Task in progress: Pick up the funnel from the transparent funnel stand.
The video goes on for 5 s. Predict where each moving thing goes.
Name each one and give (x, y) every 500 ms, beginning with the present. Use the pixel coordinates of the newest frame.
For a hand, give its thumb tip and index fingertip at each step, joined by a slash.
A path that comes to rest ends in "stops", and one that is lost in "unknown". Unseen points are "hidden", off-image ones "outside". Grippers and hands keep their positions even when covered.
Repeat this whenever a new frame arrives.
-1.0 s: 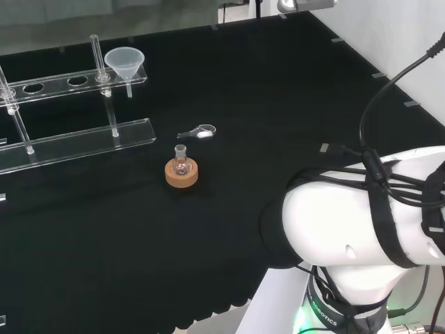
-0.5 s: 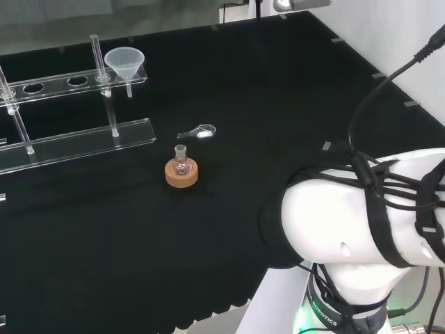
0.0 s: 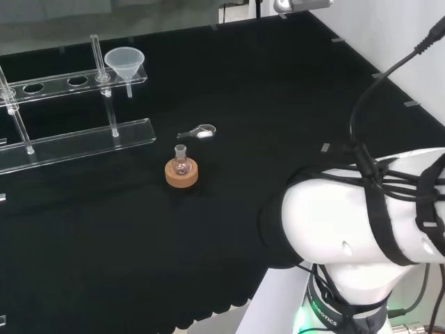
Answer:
white robot hand: outside outside outside (153, 19)/(169, 4) (146, 26)/(163, 10) (134, 39)/(152, 19) (123, 52)/(140, 30) (113, 65)/(129, 42) (113, 71)/(127, 46) (111, 74)/(125, 47) (111, 81)/(123, 50)

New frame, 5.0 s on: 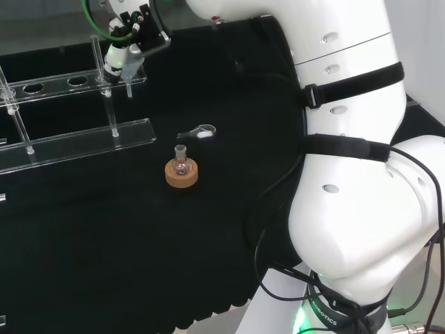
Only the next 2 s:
translucent plastic funnel: (126, 65) (125, 67) (125, 52) (124, 33) (123, 17)
white robot hand: (111, 81)/(123, 50) (116, 81)/(113, 57) (115, 67)/(109, 44) (113, 49)/(107, 26) (111, 35)/(105, 11)

